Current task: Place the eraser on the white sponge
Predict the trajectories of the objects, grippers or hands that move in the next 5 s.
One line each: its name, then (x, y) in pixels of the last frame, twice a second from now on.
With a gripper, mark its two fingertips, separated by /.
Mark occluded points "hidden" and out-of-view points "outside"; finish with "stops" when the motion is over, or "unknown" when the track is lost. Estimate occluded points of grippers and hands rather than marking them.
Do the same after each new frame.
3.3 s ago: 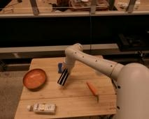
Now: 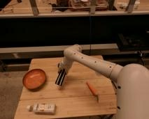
black and white striped eraser: (61, 78) (61, 78) (60, 78) (61, 75) (59, 67) (59, 67) (58, 66) (58, 65) (58, 63) stops
robot's right gripper: (61, 72)/(60, 71) (61, 72)/(59, 71) (61, 73)/(59, 72) (61, 72)/(59, 71) (61, 63)/(60, 62) (61, 61)/(59, 60) (61, 62)/(60, 61) (63, 64)/(62, 62) (63, 61)/(63, 59) stops

